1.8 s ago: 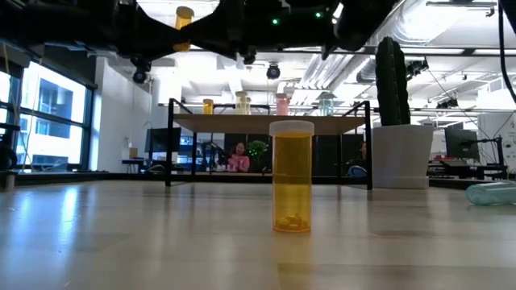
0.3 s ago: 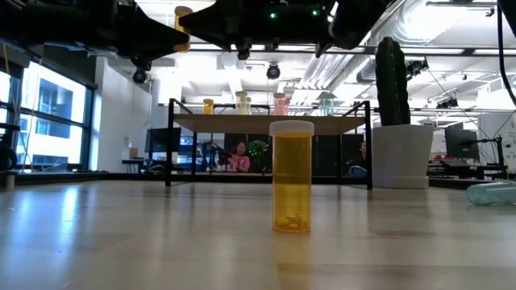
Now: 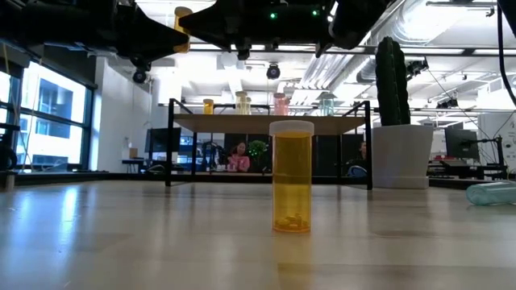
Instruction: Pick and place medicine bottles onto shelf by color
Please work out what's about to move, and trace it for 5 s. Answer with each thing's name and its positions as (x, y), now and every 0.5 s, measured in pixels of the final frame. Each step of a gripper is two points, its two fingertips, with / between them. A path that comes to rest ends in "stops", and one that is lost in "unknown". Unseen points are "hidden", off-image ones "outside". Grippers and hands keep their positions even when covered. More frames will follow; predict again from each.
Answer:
orange pill bottle with white cap: (182, 30) (185, 43) (194, 75) (196, 80) (193, 78) (194, 79) (195, 81) (195, 81) (195, 81) (194, 83) (194, 78)
robot's left gripper: (190, 45)/(189, 40) (189, 53)/(189, 47) (179, 74)/(179, 70) (179, 54)/(177, 51) (189, 57)/(187, 51) (195, 68)/(196, 62) (198, 74)/(197, 68) (198, 73)/(197, 69) (198, 73)/(197, 69) (196, 78)/(196, 75) (196, 63)/(197, 62)
robot's right gripper: (182, 22)/(185, 27) (185, 35)/(187, 39) (194, 68)/(196, 71) (196, 76)/(199, 78) (192, 70)/(194, 73) (193, 71)/(195, 74) (193, 72)/(195, 75) (193, 72)/(195, 74) (194, 73)/(195, 76) (197, 77)/(202, 84) (214, 69)/(218, 75)

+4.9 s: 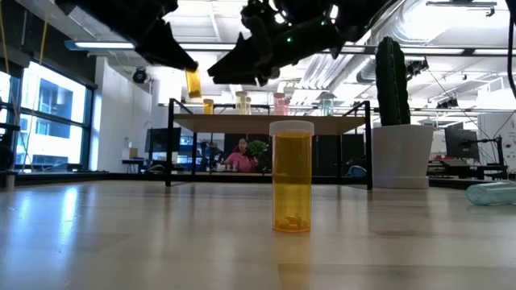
orange pill bottle with white cap: (193, 80) (199, 73) (205, 90) (203, 103) stops
robot's left gripper: (195, 69)/(196, 68) (199, 56)/(201, 54) (205, 84)/(208, 82) (202, 92)/(205, 90) (205, 97)/(208, 95) (204, 97)/(207, 96) (203, 98)/(208, 96) (198, 76)/(202, 73) (187, 60)/(189, 55) (198, 72)/(199, 66) (199, 74)/(199, 68)
robot's right gripper: (210, 72)/(214, 79) (234, 49)/(239, 55) (255, 56)/(262, 61) (256, 60)/(263, 64) (256, 60)/(263, 64) (256, 60)/(263, 65) (256, 60)/(263, 65) (263, 57)/(269, 61) (262, 41)/(267, 44) (262, 37)/(268, 40) (253, 74)/(258, 75)

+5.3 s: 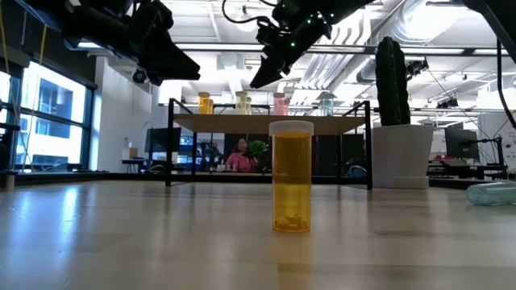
robot's right gripper: (251, 85)/(255, 86) (248, 90)/(250, 92) (245, 96)/(248, 98) (246, 100)/(249, 100) (247, 101)/(250, 102) (245, 106)/(248, 106) (245, 106)/(248, 106) (245, 106)/(248, 105) (249, 96)/(253, 96) (250, 83)/(252, 85) (240, 81)/(240, 84)

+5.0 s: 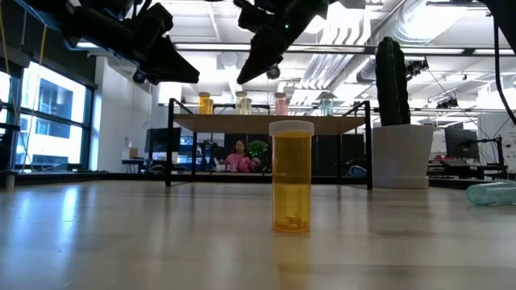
robot's left gripper: (197, 78)/(198, 74) (197, 78)/(198, 74) (197, 78)/(198, 74) (197, 78)/(198, 74) (194, 79)/(195, 74) (183, 79)/(180, 71) (164, 81)/(159, 69) (144, 70)/(135, 53) (126, 74)/(115, 56) (126, 76)/(113, 57) (143, 61)/(134, 43)
robot's right gripper: (240, 81)/(240, 84) (233, 96)/(237, 98) (234, 102)/(240, 102) (237, 104)/(242, 103) (246, 85)/(248, 86) (259, 91)/(257, 97) (281, 111)/(277, 119) (311, 111)/(300, 119) (319, 61)/(297, 83) (352, 113)/(328, 124) (352, 121)/(334, 135)

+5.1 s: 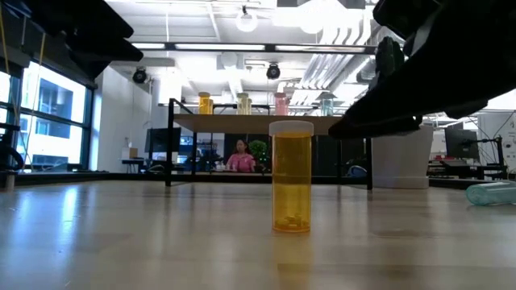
orange pill bottle with white cap: (292, 176) (292, 176) (292, 176) (284, 172) (244, 150) (204, 127) (167, 125) (165, 114) (169, 112) stops
robot's left gripper: (144, 60)/(137, 42) (145, 59)/(138, 41) (145, 59)/(138, 41) (145, 58)/(137, 41) (146, 58)/(137, 41) (155, 61)/(145, 50) (157, 83)/(142, 74) (169, 95)/(157, 86) (176, 102)/(169, 93) (180, 105)/(174, 97) (179, 103)/(176, 97)
robot's right gripper: (353, 118)/(334, 133) (359, 157)/(336, 168) (303, 189)/(290, 189) (294, 185)/(285, 187) (279, 165)/(276, 169) (203, 131)/(206, 139) (166, 129)/(171, 136) (164, 118)/(168, 123) (168, 117)/(172, 121) (169, 113)/(173, 118) (169, 112)/(173, 117)

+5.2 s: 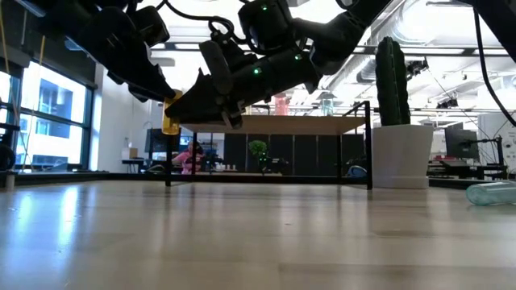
orange pill bottle with white cap: (172, 110) (172, 110) (177, 109) (189, 101) (201, 93) (202, 100) stops
robot's left gripper: (179, 102)/(176, 98) (179, 103)/(176, 98) (182, 102)/(180, 98) (196, 78)/(198, 76) (199, 84)/(202, 82) (200, 92)/(203, 90) (199, 92)/(202, 91) (199, 93)/(202, 91) (199, 94)/(202, 92) (198, 94)/(201, 93) (195, 96)/(198, 95)
robot's right gripper: (169, 112)/(173, 117) (169, 113)/(173, 117) (188, 102)/(197, 114) (227, 63)/(232, 73) (250, 58)/(256, 66) (252, 62)/(258, 70) stops

